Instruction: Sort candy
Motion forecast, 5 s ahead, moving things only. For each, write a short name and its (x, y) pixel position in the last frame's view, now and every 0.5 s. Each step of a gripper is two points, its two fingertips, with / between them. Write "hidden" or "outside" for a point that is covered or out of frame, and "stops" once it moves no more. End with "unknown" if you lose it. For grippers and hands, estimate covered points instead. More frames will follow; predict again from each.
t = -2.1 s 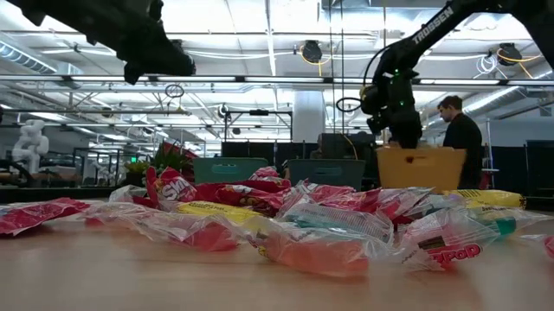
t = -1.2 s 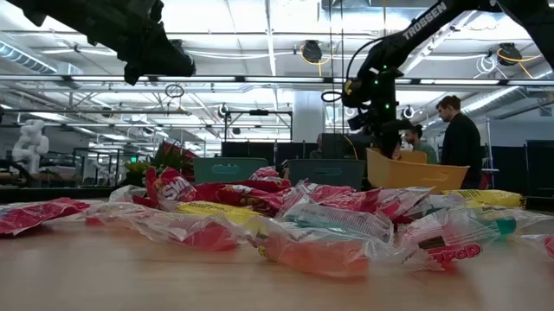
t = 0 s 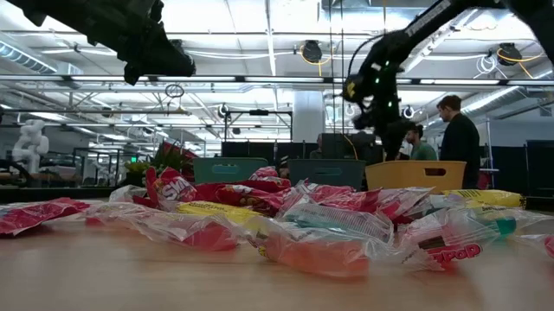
yellow candy packet: (484, 200) (484, 200) (484, 200) (484, 200) (484, 200) (484, 200) (484, 200) (484, 200) (484, 200) (484, 200) (497, 202)
robot's left gripper: (192, 74)/(194, 70) (192, 73)/(194, 70) (192, 73)/(194, 70) (193, 71)/(195, 67) (193, 72)/(198, 61) (193, 71)/(199, 60) (194, 70)/(198, 60) (195, 69)/(198, 60) (192, 74)/(195, 66) stops
robot's right gripper: (393, 157)/(390, 156) (391, 96)/(394, 96) (388, 79)/(393, 83) (403, 100)/(406, 104) (433, 130)/(434, 133) (418, 121)/(426, 125) (406, 119)/(430, 127) (363, 101)/(392, 121) (411, 149)/(447, 158) (469, 176)/(517, 180) (476, 208)/(509, 212)

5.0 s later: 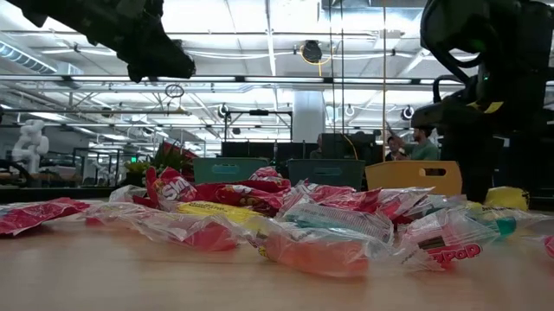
yellow candy packet: (497, 202) (482, 162) (390, 83) (336, 115) (333, 126) (327, 127) (324, 126) (327, 126) (324, 125) (323, 129) (320, 132)
robot's right gripper: (476, 208)/(509, 212) (495, 154)/(497, 155) (380, 84)/(380, 84) (329, 121)/(330, 121) (322, 126)/(333, 129) (312, 122)/(326, 127) (316, 124)/(328, 126) (312, 123)/(329, 126) (315, 124)/(327, 120) (312, 130)/(325, 128) (302, 120)/(319, 133)

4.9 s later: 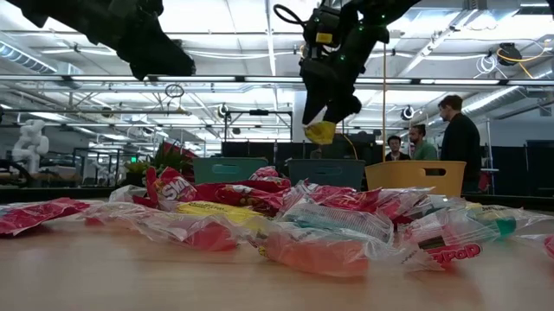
yellow candy packet: (320, 132) (319, 131) (318, 130) (311, 127) (308, 125) (302, 122) (302, 122) (301, 122) (306, 121) (311, 121) hidden
robot's left gripper: (192, 73)/(193, 64) (192, 72)/(193, 64) (202, 74)/(204, 68) (239, 106)/(243, 102) (272, 115)/(273, 115) (287, 114)/(289, 113) (287, 114)/(289, 114) (288, 115)/(288, 115) (289, 114)/(289, 114) (300, 116)/(300, 116) (307, 113)/(309, 113)
robot's right gripper: (304, 123)/(320, 133) (298, 113)/(320, 133) (295, 111)/(317, 132) (293, 107)/(311, 128) (290, 105)/(305, 125) (287, 102)/(301, 123) (286, 102)/(301, 122) (283, 100)/(298, 120) (294, 98)/(311, 117) (309, 84)/(325, 103) (320, 93)/(338, 111)

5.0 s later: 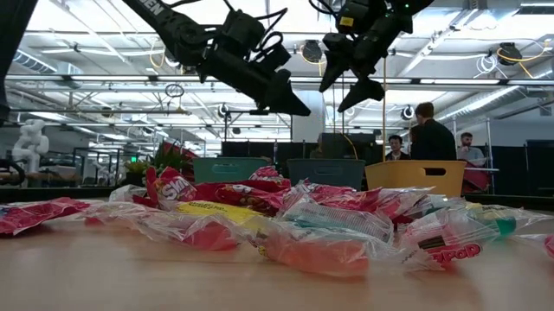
small clear-wrapped candy: hidden hidden hidden hidden hidden hidden hidden (364, 173) (378, 147) (401, 139) hidden
robot's left gripper: (307, 113)/(309, 113) (285, 88)/(287, 86) (219, 52)/(216, 44) (172, 43)/(167, 34) (163, 66)/(157, 58) stops
robot's right gripper: (320, 93)/(338, 111) (339, 97)/(360, 110) (359, 74)/(388, 88) (366, 107)/(406, 129) (353, 149)/(392, 164) (360, 203)/(401, 209) (372, 204)/(385, 206) (369, 183)/(372, 184) (382, 139)/(384, 140) (410, 136)/(413, 137) (404, 137)/(418, 138)

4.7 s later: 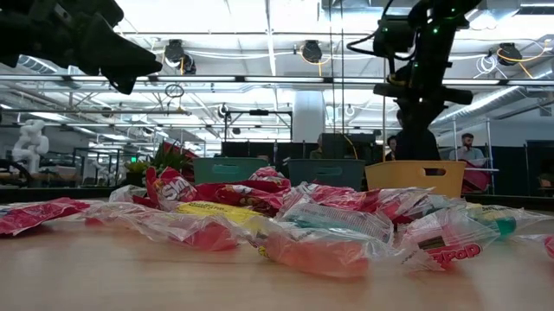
small red and yellow candy: hidden hidden hidden hidden hidden hidden (384, 121) (335, 116) (315, 131) hidden hidden
robot's right gripper: (407, 137)/(415, 137) (402, 136)/(420, 137) (402, 106)/(420, 112) (396, 129)/(416, 137) (393, 193)/(414, 194) (403, 199)/(405, 199) (389, 121)/(389, 121) (314, 73)/(314, 73) (320, 140)/(323, 141) (321, 142)/(336, 143) (329, 109)/(345, 113)

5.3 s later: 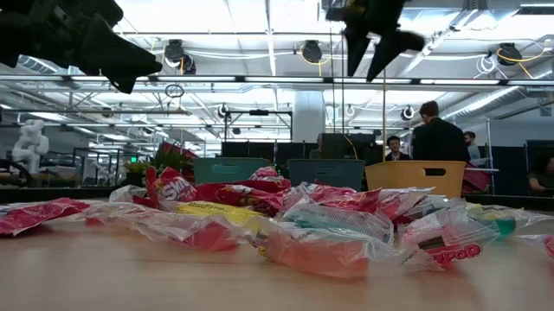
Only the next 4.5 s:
red Skittles packet: (171, 189) (171, 189) (171, 189) (171, 189) (171, 189) (171, 189) (166, 189) (161, 190) (179, 162) (213, 115)
robot's left gripper: (161, 66)/(155, 58) (161, 67)/(155, 57) (165, 72)/(157, 56) (165, 74)/(159, 59) (195, 77)/(190, 69) (190, 144)/(189, 142) (167, 178)/(165, 180) (165, 179)/(165, 179) (192, 123)/(192, 123) (215, 88)/(215, 88)
robot's right gripper: (352, 76)/(369, 81) (370, 36)/(391, 45) (383, 25)/(406, 39) (403, 101)/(423, 122) (455, 105)/(465, 126) (484, 89)/(483, 108) (488, 79)/(483, 99) (487, 80)/(481, 99) (487, 80)/(480, 99) (478, 81)/(474, 99)

